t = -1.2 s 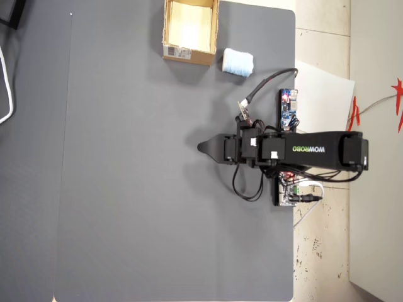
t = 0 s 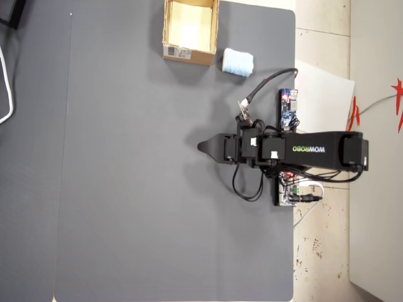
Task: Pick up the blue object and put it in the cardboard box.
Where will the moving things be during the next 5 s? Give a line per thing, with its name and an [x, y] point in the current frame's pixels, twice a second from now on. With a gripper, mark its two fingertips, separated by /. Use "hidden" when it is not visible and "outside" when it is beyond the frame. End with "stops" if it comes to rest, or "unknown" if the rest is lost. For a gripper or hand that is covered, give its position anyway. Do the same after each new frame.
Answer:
light blue thread spool: [238, 62] [238, 62] [238, 62] [238, 62] [238, 62] [238, 62] [238, 63] [238, 63] [240, 56] [238, 38] [212, 25]
black robot gripper: [198, 147]/[203, 148] [198, 146]/[203, 147] [199, 134]/[205, 140] [203, 102]/[209, 118] [216, 67]/[219, 93] [233, 46]/[232, 76] [238, 44]/[236, 71] [238, 50]/[237, 74] [241, 42]/[239, 67] [239, 21]/[237, 50] [212, 4]/[214, 38]

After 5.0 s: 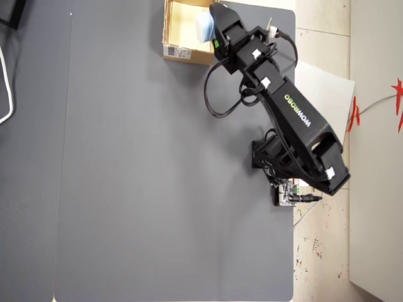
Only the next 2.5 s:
light blue thread spool: [212, 25] [196, 29] [195, 32] stops
black robot gripper: [212, 4]/[214, 38] [201, 14]/[203, 41] [193, 65]/[199, 84] [191, 107]/[199, 119] [195, 126]/[201, 133] [198, 145]/[203, 147]

